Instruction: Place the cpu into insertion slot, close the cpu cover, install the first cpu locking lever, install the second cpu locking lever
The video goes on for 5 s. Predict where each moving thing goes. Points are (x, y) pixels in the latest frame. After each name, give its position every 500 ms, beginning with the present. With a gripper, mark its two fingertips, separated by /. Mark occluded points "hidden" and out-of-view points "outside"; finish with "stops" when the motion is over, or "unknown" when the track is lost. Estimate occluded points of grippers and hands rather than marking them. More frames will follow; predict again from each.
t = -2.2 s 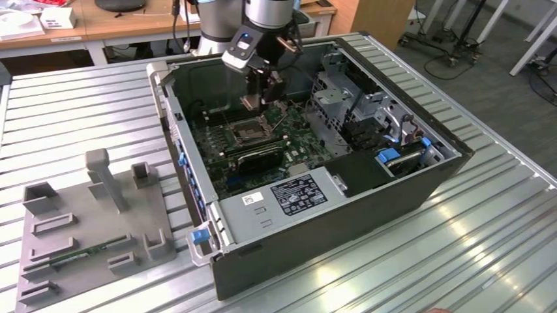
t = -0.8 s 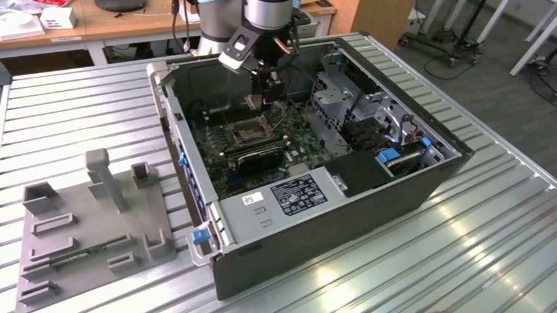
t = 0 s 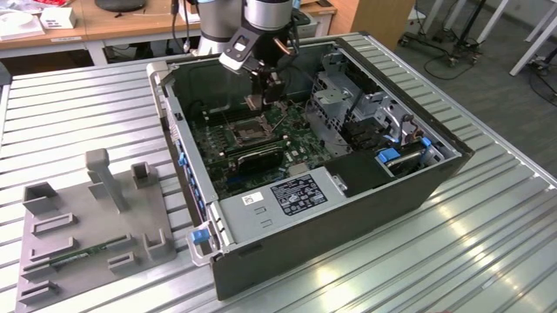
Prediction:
silver square CPU: (256, 102) (256, 104) (255, 106) (253, 109) (252, 112) (251, 116) (251, 119) (250, 121) (250, 123) stops
gripper: (267, 113)/(259, 99) (268, 114)/(259, 100) (267, 116)/(258, 103) (264, 119)/(256, 106) (262, 122)/(254, 109) (261, 126)/(253, 112) (260, 129)/(252, 115) (260, 130)/(252, 117) (259, 132)/(251, 119) stops

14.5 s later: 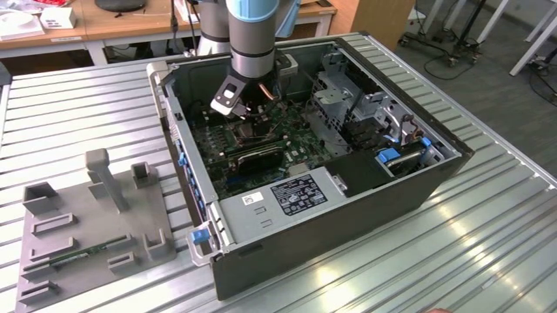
gripper: (258, 141)/(250, 126) (258, 139)/(250, 124) (258, 137)/(250, 122) (259, 133)/(250, 118) (259, 131)/(250, 116) stops

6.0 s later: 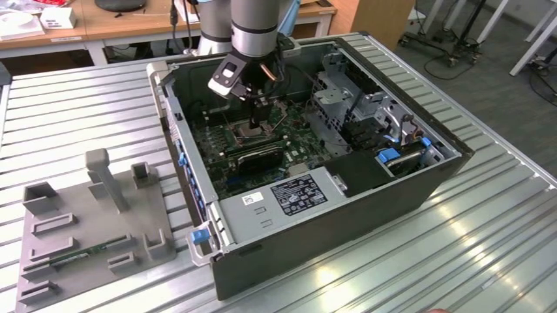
gripper: (256, 130)/(248, 114) (255, 130)/(247, 114) (257, 130)/(248, 114) (258, 130)/(249, 114) (258, 130)/(249, 114) (257, 129)/(250, 116) (255, 126)/(252, 120) stops

